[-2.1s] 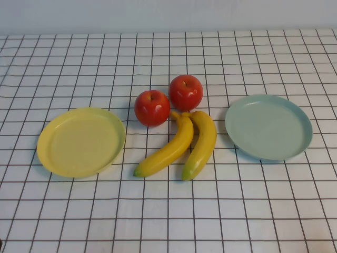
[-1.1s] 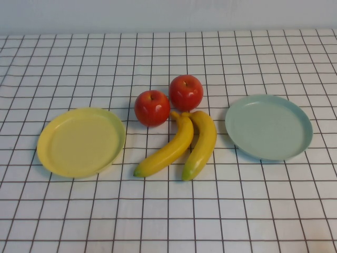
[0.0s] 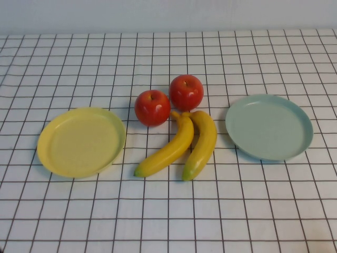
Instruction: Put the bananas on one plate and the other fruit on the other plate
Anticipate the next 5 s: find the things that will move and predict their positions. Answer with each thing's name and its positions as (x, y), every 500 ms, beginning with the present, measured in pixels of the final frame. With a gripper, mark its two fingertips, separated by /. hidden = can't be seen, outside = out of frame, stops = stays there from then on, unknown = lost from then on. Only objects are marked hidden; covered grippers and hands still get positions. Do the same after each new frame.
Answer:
red apple: (152, 108) (152, 108) (152, 108) (152, 108) (152, 108) (150, 104) (146, 84) (116, 80) (71, 124) (69, 127) (62, 131)
robot's left gripper: outside (67, 122)/(67, 122) (115, 140)/(122, 143) (127, 115)/(157, 130) (144, 95)/(171, 110) (133, 99)/(160, 110) (136, 96)/(159, 106) (103, 63)/(132, 74) (49, 125)/(79, 128) (51, 127)/(80, 130) (43, 114)/(78, 117)

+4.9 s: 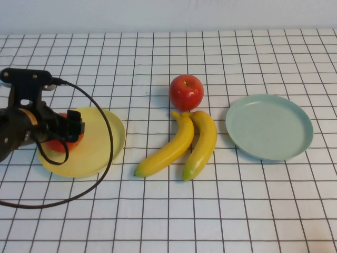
red apple: (64, 132) (56, 126) (62, 125) (64, 119) (64, 119) (64, 119) (65, 118) stops
red apple: (186, 93) (186, 93) (186, 93) (187, 92) (188, 91) (188, 91) (189, 90) (191, 89) (191, 88) (190, 88) (191, 92)
robot's left gripper: (45, 121)/(79, 124) (102, 56)/(137, 68) (172, 73)/(201, 84) (180, 79)/(207, 91) (187, 81)/(201, 86) (179, 39)/(194, 46) (180, 73)/(208, 86) (186, 79)/(212, 94) (187, 77)/(212, 91) (181, 83)/(199, 91) (182, 74)/(201, 83)

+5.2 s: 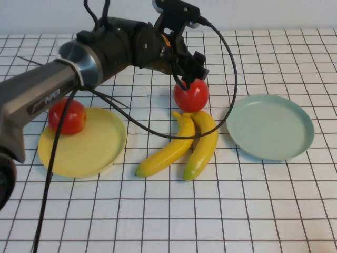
red apple: (67, 116) (67, 116) (67, 116) (67, 116) (67, 116) (67, 116) (67, 116) (67, 116) (65, 117) (59, 121) (55, 127)
red apple: (191, 95) (199, 95) (206, 95) (206, 94) (209, 95) (208, 94) (207, 82) (172, 85) (118, 105) (102, 122) (105, 120)
robot's left gripper: (179, 57)/(199, 67) (177, 73)/(205, 86) (182, 88)/(209, 98) (187, 76)/(214, 87) (189, 81)/(215, 91) (197, 84)/(215, 91) (198, 80)/(215, 86) (191, 49)/(208, 58) (105, 90)/(123, 96) (79, 103)/(110, 114) (63, 64)/(87, 70)

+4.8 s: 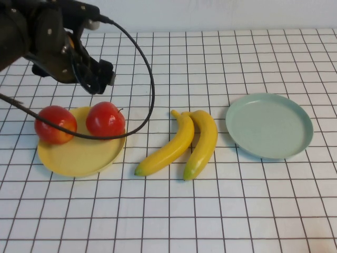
red apple: (56, 125) (54, 131) stops
robot's left gripper: (66, 74)/(102, 85) (61, 81)/(62, 81) outside outside outside outside stops

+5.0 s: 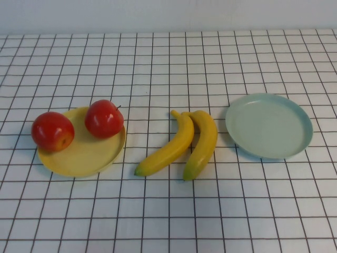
curved yellow banana: (202, 143) (202, 143) (202, 143) (205, 144) (217, 109) (289, 115) (289, 124) (289, 127) stops
long yellow banana: (169, 147) (169, 147) (169, 147) (169, 147) (160, 169) (160, 169) (160, 169) (160, 169) (160, 169) (164, 176) (206, 134)
robot's right gripper: outside (252, 101)/(274, 100) (200, 116)/(223, 114) (200, 140)/(221, 138) (213, 98)/(229, 96) (282, 107)/(299, 105) (280, 122)/(302, 120) (205, 108)/(227, 104) (166, 150)/(189, 147) (163, 161)/(182, 159) (189, 114)/(204, 111)

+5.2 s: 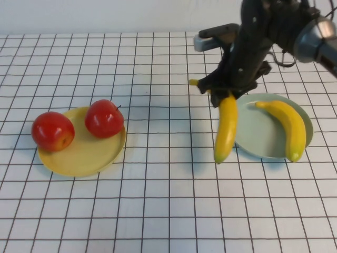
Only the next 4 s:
long yellow banana: (222, 118) (252, 116) (254, 123) stops
robot's right gripper: (215, 102)/(229, 98) (244, 108)/(261, 101) (232, 82)/(243, 79) (268, 84)/(268, 84) outside outside outside outside outside

